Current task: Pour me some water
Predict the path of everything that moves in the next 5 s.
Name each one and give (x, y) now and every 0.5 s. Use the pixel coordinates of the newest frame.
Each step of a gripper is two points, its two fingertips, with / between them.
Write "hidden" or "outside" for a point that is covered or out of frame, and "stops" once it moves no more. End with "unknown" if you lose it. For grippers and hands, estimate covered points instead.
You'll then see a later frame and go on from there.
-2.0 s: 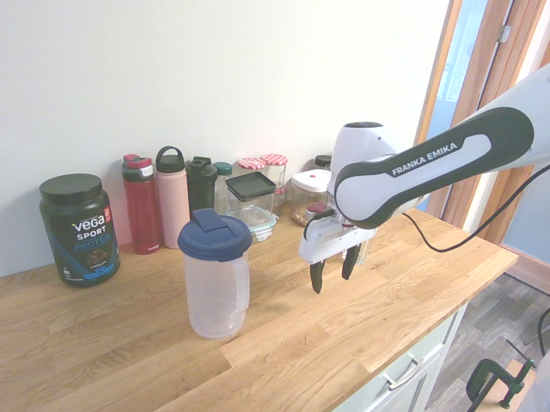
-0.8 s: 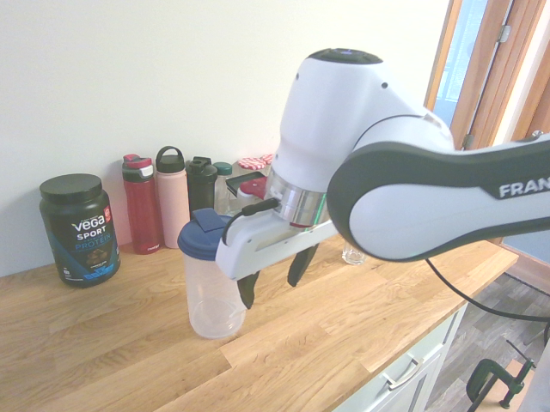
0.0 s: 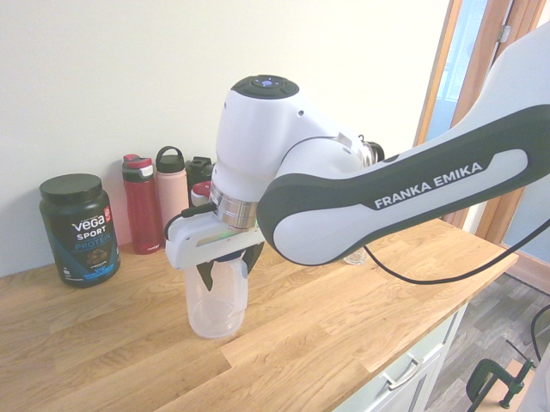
clear pitcher with blue lid: (216, 273) (216, 273) (216, 275) (246, 257) (279, 236) (355, 222) (404, 210) (432, 205) (437, 201) (430, 192) (420, 193)
robot gripper: (210, 291)/(246, 274) (226, 295)/(247, 283) (233, 298)/(250, 288) (267, 274)/(281, 266) (306, 245)/(317, 240) (392, 224)/(391, 219) (443, 210)/(440, 205) (468, 202)/(464, 199) (470, 196)/(467, 192) (458, 183)/(456, 180) (446, 181)/(443, 178)

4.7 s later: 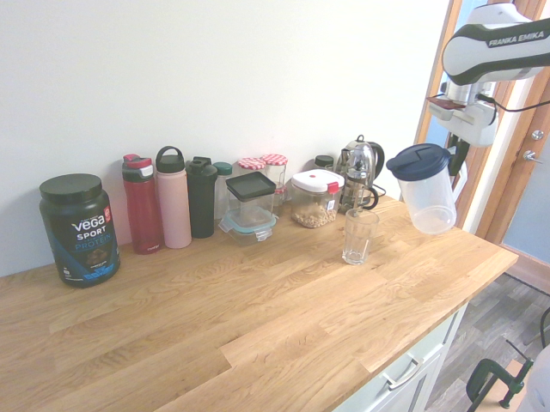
clear pitcher with blue lid: (425, 188) (416, 198) (411, 198) (407, 200) (412, 202) (420, 193) (425, 202) (428, 208) (376, 214) (310, 221) (252, 229)
robot gripper: (452, 176)/(449, 173) (440, 186)/(437, 182) (433, 184)/(429, 181) (427, 186)/(424, 183) (434, 189)/(431, 186) (444, 184)/(443, 180) (448, 199)/(449, 195) (448, 207)/(454, 205) (395, 216)/(402, 213) (327, 225)/(336, 221) (268, 235)/(278, 231)

